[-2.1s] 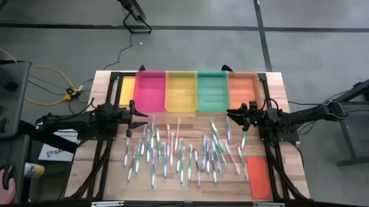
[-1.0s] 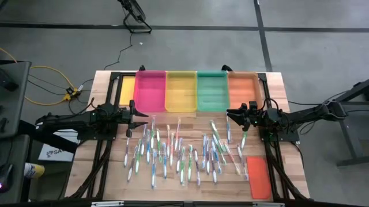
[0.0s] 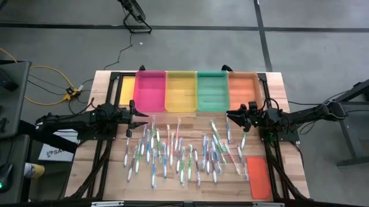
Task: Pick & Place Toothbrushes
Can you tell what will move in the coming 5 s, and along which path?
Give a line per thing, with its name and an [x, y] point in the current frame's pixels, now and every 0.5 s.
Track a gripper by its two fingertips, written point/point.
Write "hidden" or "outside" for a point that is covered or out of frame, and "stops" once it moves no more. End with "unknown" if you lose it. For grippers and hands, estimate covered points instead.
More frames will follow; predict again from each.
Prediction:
green wrapped toothbrush: [244, 137] [244, 137] [244, 137] [244, 137] [244, 137] [244, 137] [245, 137] hidden hidden hidden [248, 93]
robot's right gripper: [227, 115]/[226, 112] [226, 114]/[225, 111] [222, 113]/[225, 112] [241, 129]/[248, 130] [241, 137]/[248, 137] [242, 139]/[249, 140] [244, 140]/[246, 140] [244, 133]/[244, 133] [244, 112]/[244, 112] [249, 95]/[249, 95] [249, 94]/[249, 94]

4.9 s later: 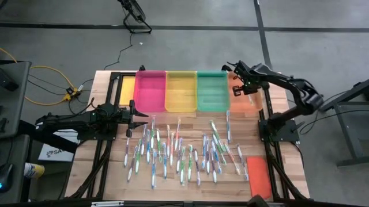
green wrapped toothbrush: [217, 136] [217, 136] [217, 136] [217, 136] [217, 136] [217, 136] [217, 136] [217, 136] [217, 136] [220, 137] [228, 127]
robot's right gripper: [248, 94]/[249, 94] [249, 96]/[250, 96] [247, 99]/[253, 98] [243, 105]/[250, 105] [236, 121]/[242, 120] [224, 135]/[230, 133] [219, 137]/[225, 135] [212, 126]/[217, 124] [211, 128]/[216, 126] [214, 130]/[215, 129] [220, 127]/[221, 127]

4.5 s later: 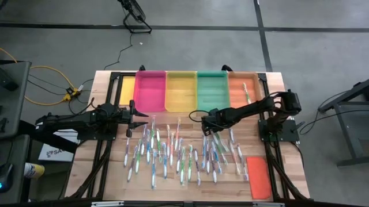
green wrapped toothbrush: [220, 137] [228, 127] [236, 116] [241, 103] [246, 92] [245, 90] [242, 95] stops
robot's right gripper: [214, 130]/[215, 129] [220, 127]/[221, 127] [234, 108]/[235, 108] [238, 90]/[238, 90] [243, 79]/[244, 79] [242, 80]/[243, 80] [242, 86]/[246, 85] [240, 88]/[246, 88] [235, 103]/[241, 103] [229, 124]/[236, 123] [228, 132]/[233, 131]

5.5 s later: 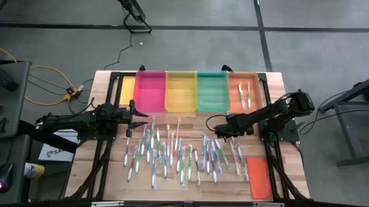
blue wrapped toothbrush: [231, 127] [231, 127] [228, 121] [221, 110] [220, 86] [216, 86] [216, 91] [212, 96] stops
robot's right gripper: [231, 133]/[236, 132] [232, 133]/[233, 133] [229, 131]/[229, 131] [221, 116]/[222, 116] [219, 94]/[219, 94] [214, 92]/[215, 91] [217, 95]/[218, 95] [217, 96]/[219, 96] [224, 107]/[226, 107] [231, 134]/[237, 134] [234, 151]/[240, 150]

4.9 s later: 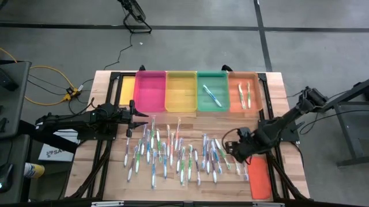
purple wrapped toothbrush: [243, 162] [243, 162] [243, 162] [243, 162] [243, 162] [243, 162] [243, 162] [243, 162] [244, 156] [235, 139] [215, 122]
robot's right gripper: [234, 149]/[241, 149] [231, 155]/[238, 154] [237, 157]/[243, 157] [244, 156]/[251, 155] [240, 156]/[246, 155] [236, 151]/[243, 150] [238, 153]/[245, 153] [240, 153]/[243, 152] [240, 146]/[241, 146] [232, 126]/[233, 125] [207, 113]/[207, 112]

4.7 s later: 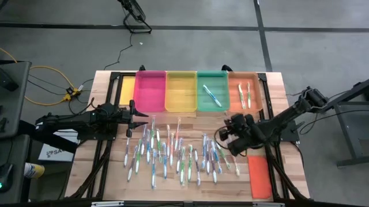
purple wrapped toothbrush: [228, 130] [206, 117] [183, 104] [179, 97] [179, 96] [176, 93] [172, 91] [156, 86] [152, 90] stops
robot's left gripper: [149, 118]/[148, 123] [149, 115]/[148, 121] [153, 104]/[154, 110] [171, 97]/[171, 103] [183, 95]/[182, 101] [183, 99]/[182, 99] [176, 94]/[176, 94] [157, 84]/[157, 84] [152, 86]/[152, 86] [152, 83]/[150, 84] [150, 80]/[148, 85]
robot's right gripper: [224, 119]/[225, 118] [198, 107]/[198, 107] [180, 101]/[180, 100] [178, 93]/[178, 92] [178, 94]/[178, 93] [178, 94]/[178, 93] [187, 91]/[191, 83] [195, 91]/[201, 83] [197, 90]/[202, 82] [198, 91]/[203, 84] [212, 99]/[218, 93]

